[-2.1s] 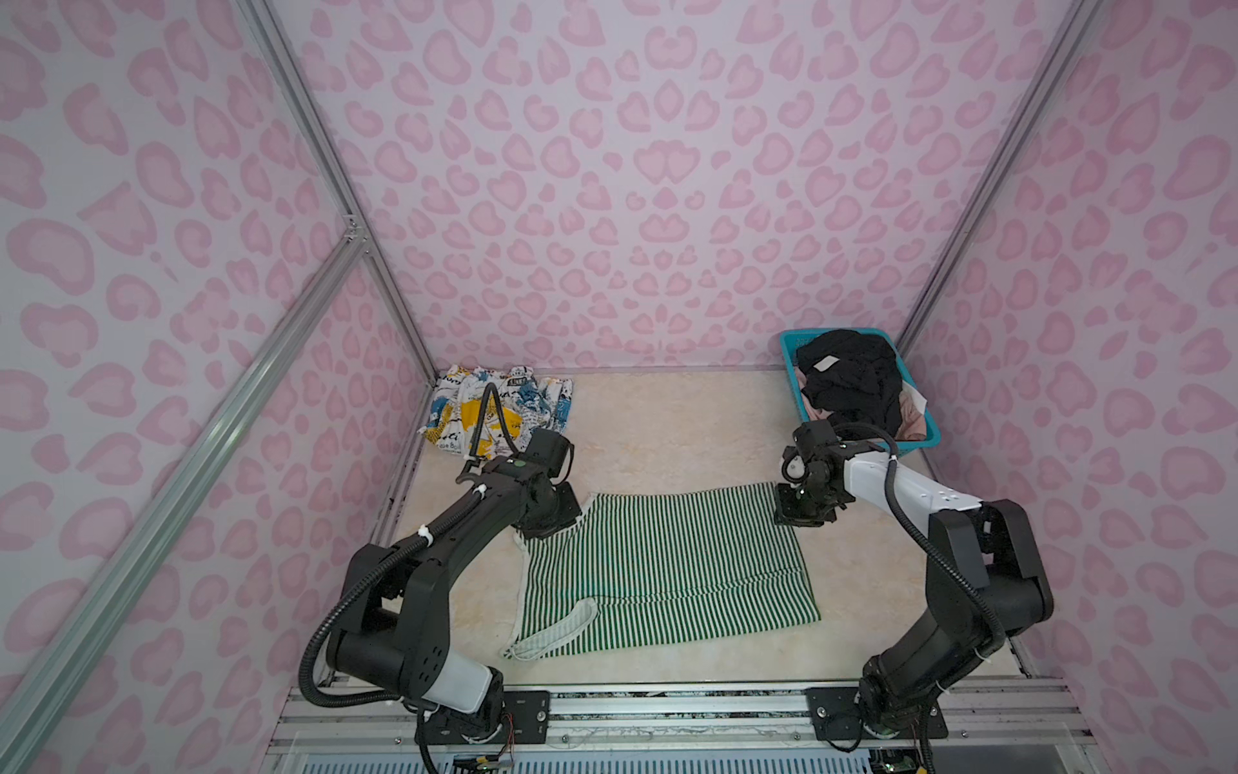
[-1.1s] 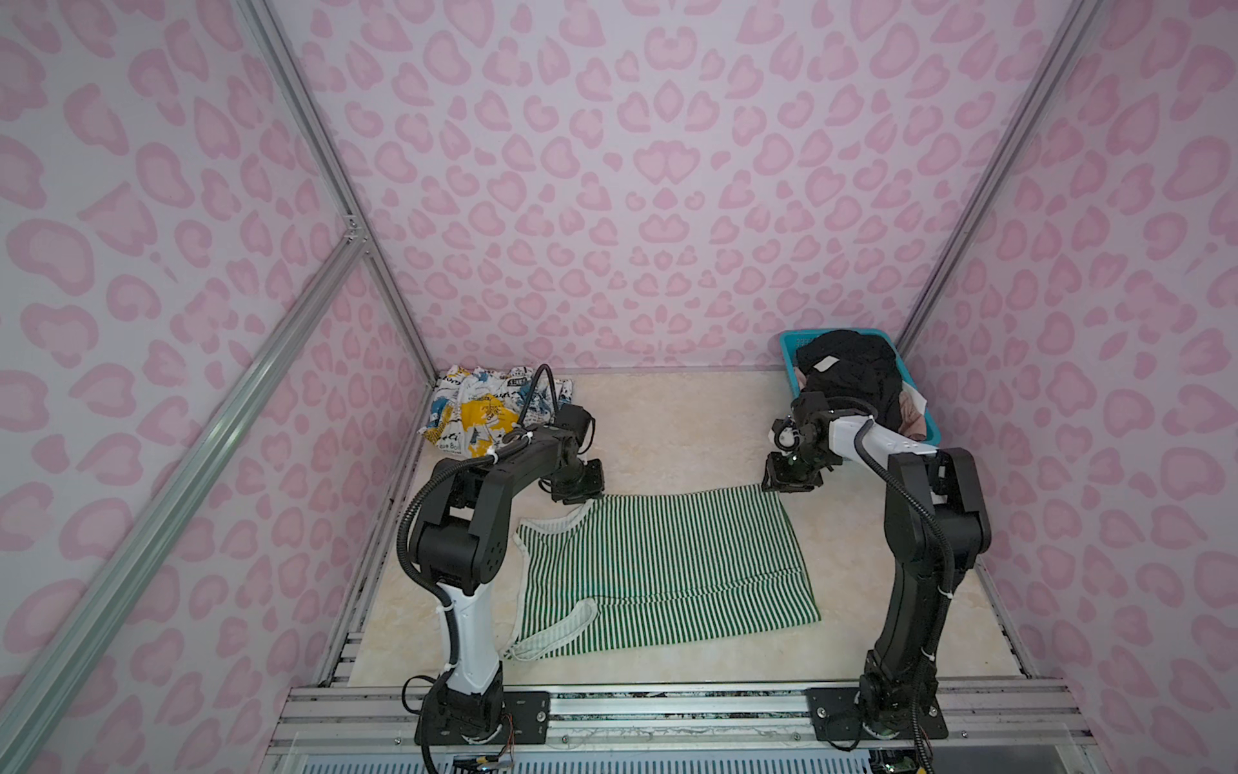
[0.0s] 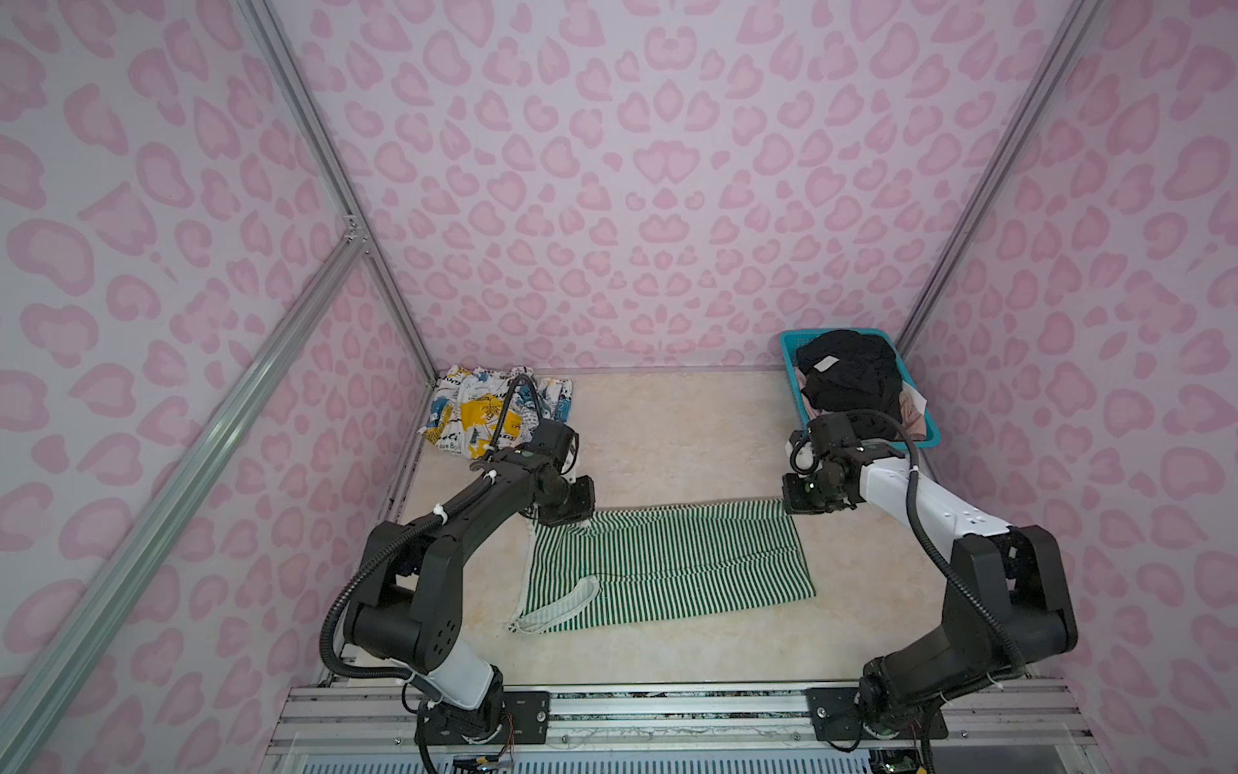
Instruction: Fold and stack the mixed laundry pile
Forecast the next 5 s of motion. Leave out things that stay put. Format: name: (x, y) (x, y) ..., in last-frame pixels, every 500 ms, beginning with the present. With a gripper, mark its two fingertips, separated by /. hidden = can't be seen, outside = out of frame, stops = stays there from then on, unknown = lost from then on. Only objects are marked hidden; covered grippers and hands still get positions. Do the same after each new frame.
robot's left gripper: (590, 515)/(592, 515) (589, 547)/(590, 547) (580, 478)/(581, 478) (584, 539)/(586, 539) (577, 558)/(602, 555) (543, 578)/(569, 570) stops
robot's right gripper: (788, 504)/(789, 504) (790, 532)/(791, 533) (774, 460)/(776, 460) (788, 513)/(789, 513) (779, 517)/(792, 519) (770, 537)/(786, 539) (773, 531)/(773, 531) (774, 525)/(781, 525) (769, 524)/(772, 524) (766, 516)/(774, 517) (767, 495)/(768, 495)

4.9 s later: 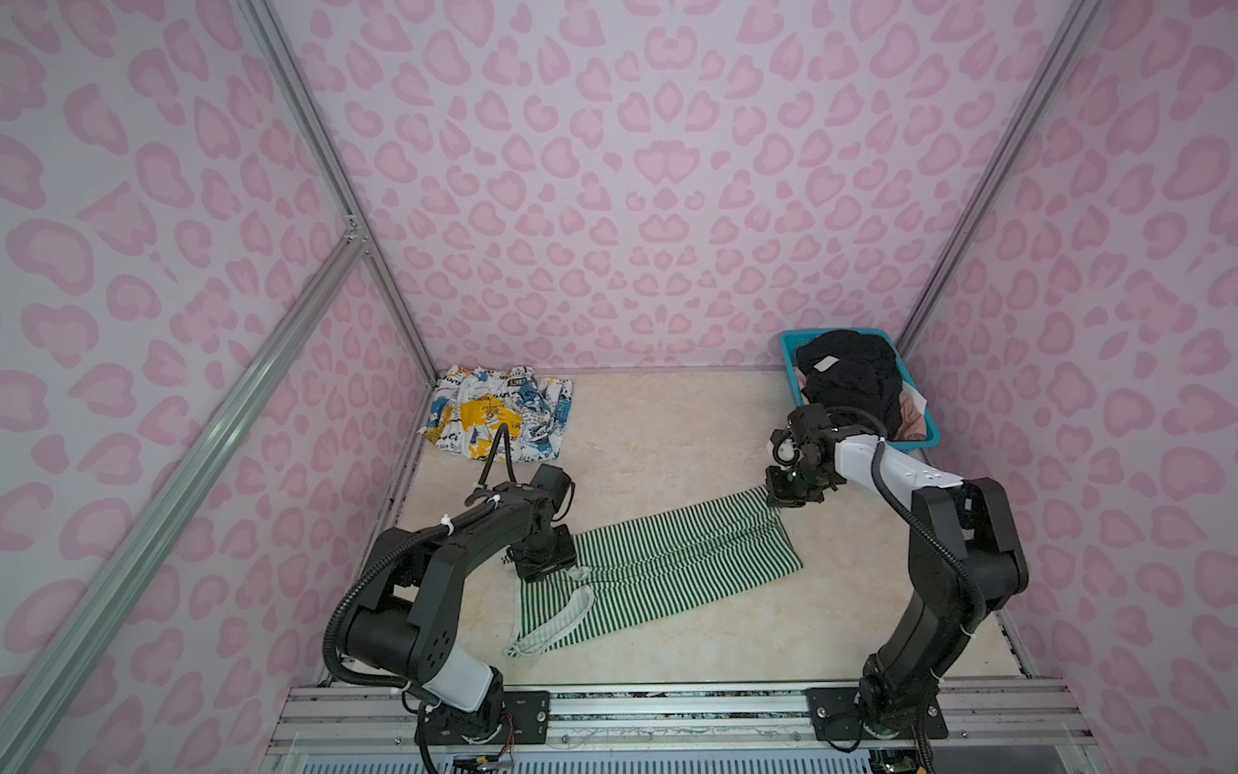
green and white striped tank top: (652, 565) (652, 567) (654, 566) (654, 559) (662, 555) (677, 562) (680, 556) (681, 555) (690, 545) (705, 528) (710, 522)
robot's left gripper: (545, 582)/(568, 573) (545, 582)/(568, 572) (534, 553)/(559, 540) (539, 535)/(555, 526) (569, 484)/(585, 478) (616, 463)/(634, 459) (562, 446)/(591, 433) (500, 524)/(534, 505) (488, 550)/(526, 528) (524, 546)/(561, 529) (614, 565)/(649, 561)
robot's right gripper: (768, 502)/(769, 503) (769, 515)/(770, 515) (766, 499)/(780, 497) (756, 528)/(765, 527) (754, 569)/(763, 570) (741, 581)/(756, 579) (674, 490)/(692, 482) (647, 482)/(661, 475) (645, 480)/(646, 479) (708, 441)/(721, 440) (755, 519)/(775, 515)

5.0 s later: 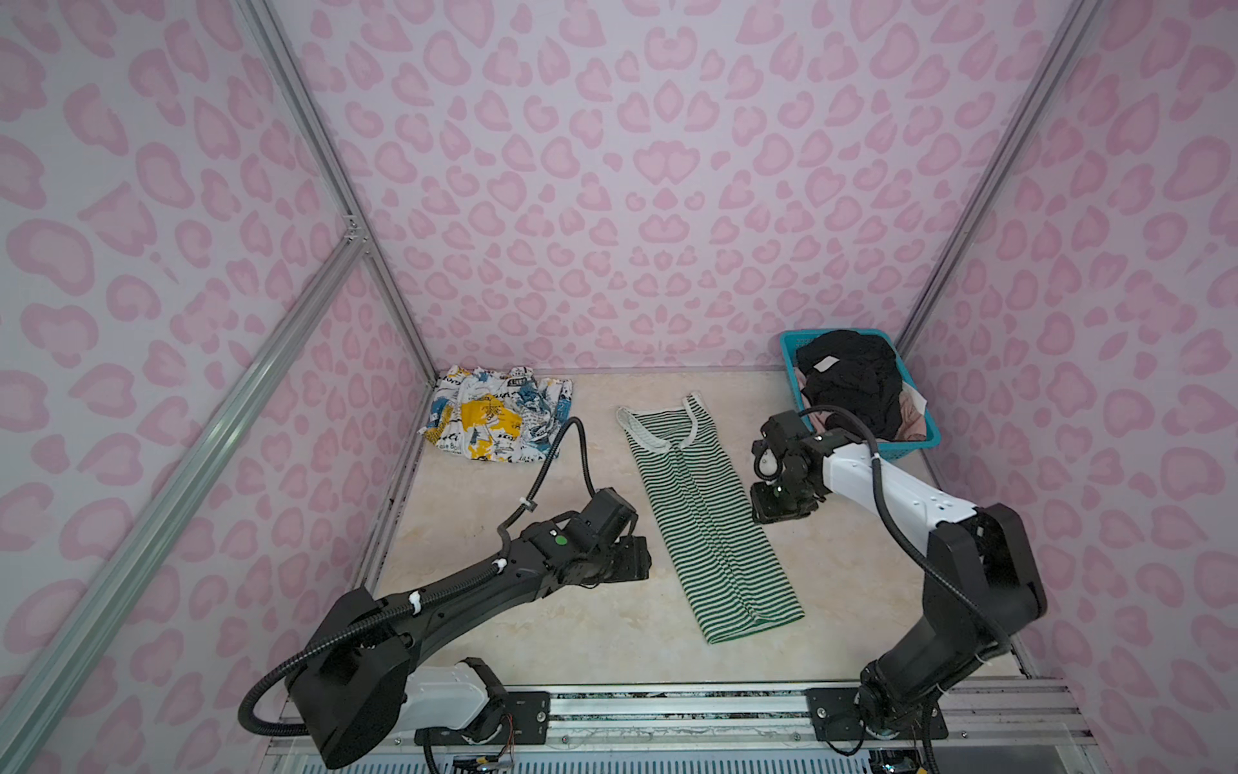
green and white striped tank top: (710, 522) (710, 522) (710, 522) (708, 522) (704, 523) (698, 524) (699, 529) (699, 533) (691, 538) (683, 509) (685, 505)
robot's left gripper: (614, 565)/(649, 560) (668, 592)/(702, 589) (693, 625)/(716, 623) (690, 626)/(696, 625) (674, 625)/(675, 625) (670, 634)/(693, 631) (686, 647)/(690, 646) (678, 646)/(679, 646) (665, 656)/(666, 656) (651, 589)/(652, 589) (651, 564)/(652, 564)
robot's right gripper: (755, 518)/(775, 515) (775, 601)/(797, 600) (774, 602)/(794, 603) (772, 604)/(792, 604) (771, 605)/(795, 604) (760, 619)/(781, 620) (769, 627)/(774, 628) (771, 625)/(772, 625) (763, 637)/(763, 636) (746, 564)/(747, 564) (741, 542)/(742, 542)

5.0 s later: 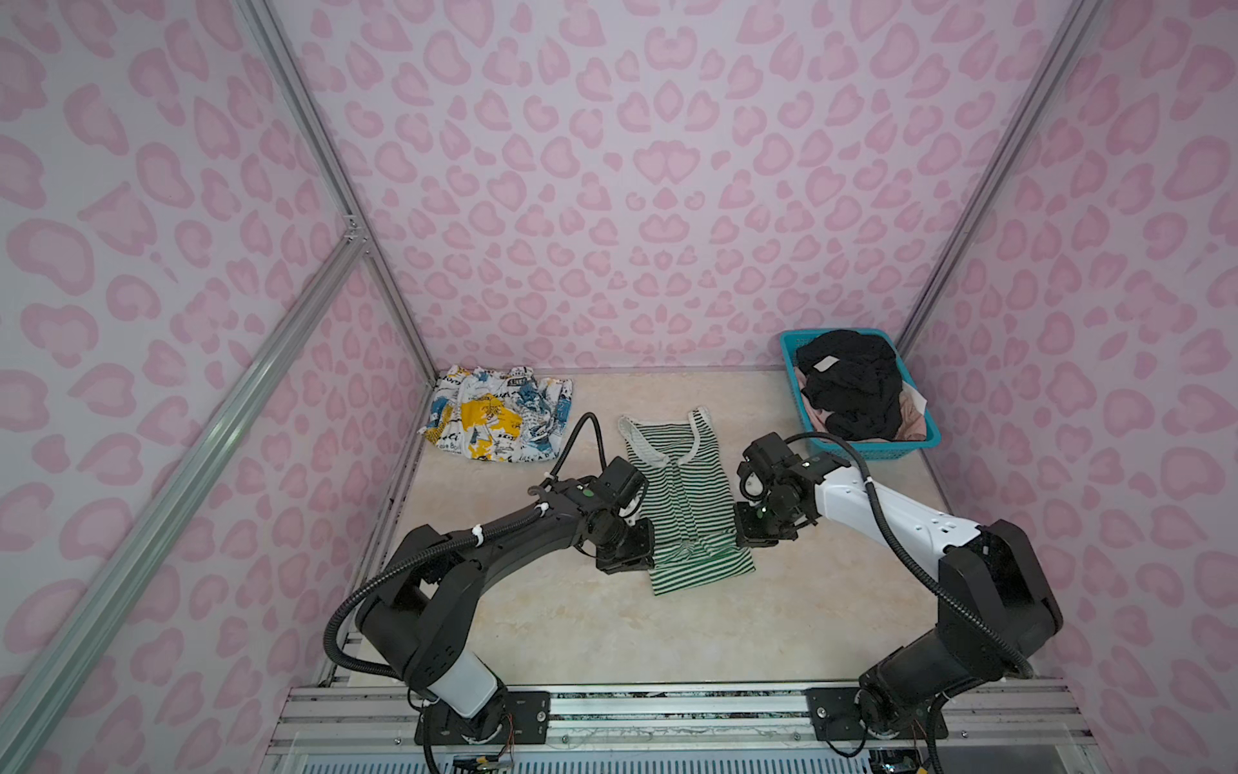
green and white striped tank top: (685, 505) (685, 500) (685, 497) (684, 493) (683, 491) (683, 491) (683, 491) (683, 491) (684, 495) (691, 520) (692, 540)
robot's left gripper: (651, 566)/(652, 565) (653, 553)/(655, 553) (654, 532)/(656, 531) (642, 508)/(651, 503) (626, 478)/(644, 466) (616, 523)/(639, 515) (620, 566)/(647, 559) (640, 560)/(655, 555) (654, 564)/(656, 563) (650, 593)/(651, 593) (655, 600)/(656, 600)
robot's right gripper: (740, 542)/(741, 542) (744, 535)/(745, 535) (735, 510)/(745, 511) (742, 504)/(753, 505) (718, 516)/(726, 516) (709, 502)/(722, 502) (735, 550)/(757, 550) (732, 556)/(746, 558) (735, 561)/(736, 561) (749, 590)/(750, 590) (762, 583)/(763, 583)

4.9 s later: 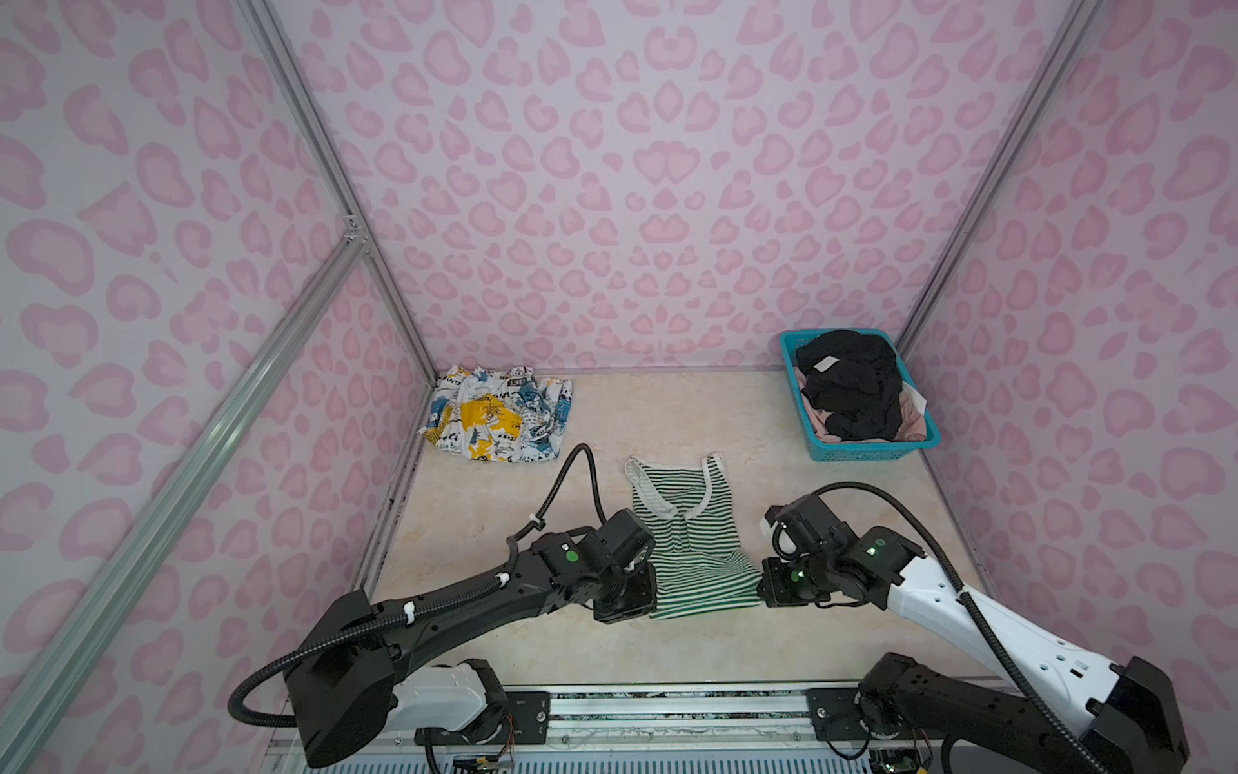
green and white striped tank top: (693, 542) (691, 526) (689, 510) (684, 494) (683, 483) (681, 525) (674, 522) (667, 511) stops
robot's left gripper: (653, 606)/(653, 606) (651, 562)/(652, 561) (649, 536)/(649, 536) (645, 508)/(646, 508) (645, 504)/(646, 503) (645, 583)/(646, 582) (637, 550)/(638, 550) (624, 497)/(625, 495) (630, 459)/(640, 445) (596, 448)/(609, 433) (583, 489)/(600, 477)
robot's right gripper: (761, 591)/(761, 591) (755, 540)/(756, 540) (742, 510)/(743, 510) (734, 482)/(735, 483) (742, 488)/(742, 488) (750, 561)/(750, 561) (743, 528)/(743, 528) (709, 492)/(723, 495) (708, 493)/(723, 492) (676, 485)/(689, 481) (702, 494)/(719, 485)

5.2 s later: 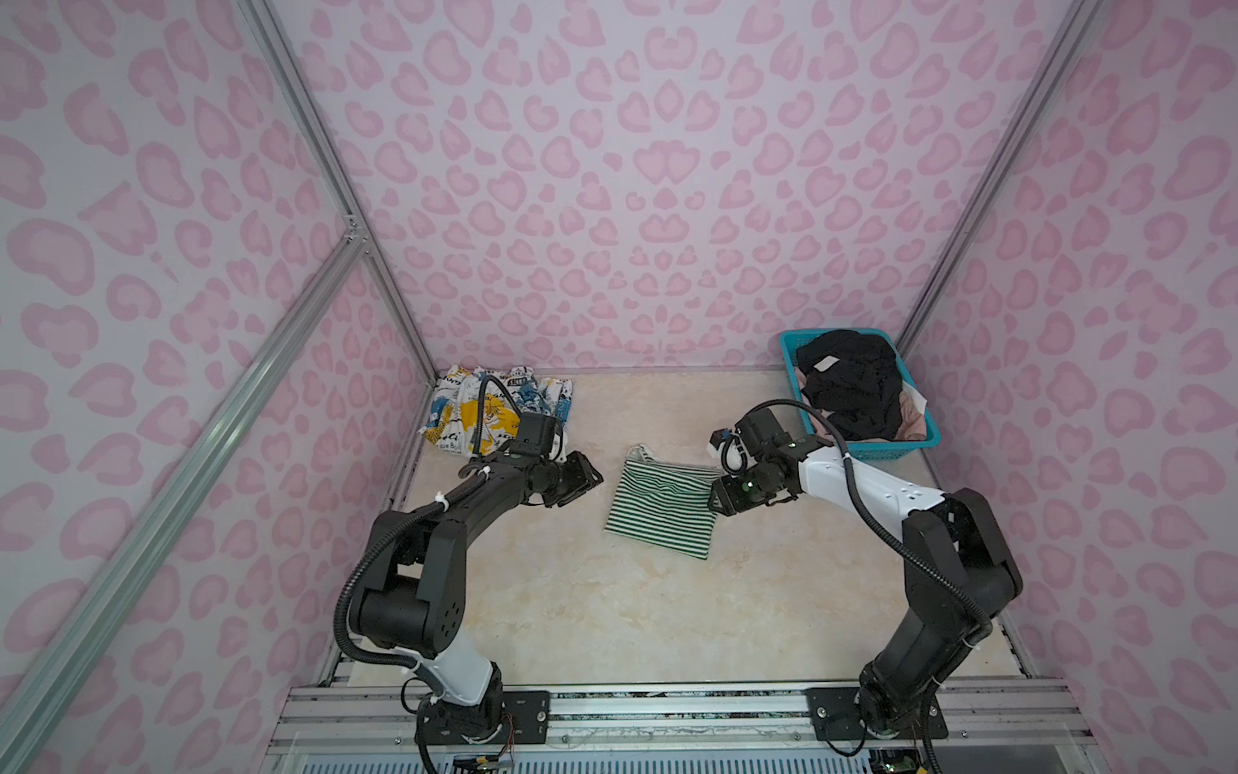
robot's left gripper: (586, 488)/(602, 478) (607, 475)/(619, 468) (618, 471)/(627, 467) (622, 464)/(633, 460) (632, 465)/(634, 464) (625, 454)/(626, 454) (597, 517)/(598, 516) (597, 509)/(597, 508) (620, 459)/(621, 458) (621, 433)/(634, 422) (599, 461)/(620, 446)
robot's right gripper: (709, 506)/(727, 499) (699, 488)/(713, 484) (701, 479)/(715, 474) (703, 473)/(705, 471) (703, 472)/(704, 472) (703, 473)/(703, 473) (689, 548)/(689, 548) (691, 539)/(692, 539) (699, 499)/(699, 499) (712, 486)/(721, 486) (700, 492)/(720, 492)

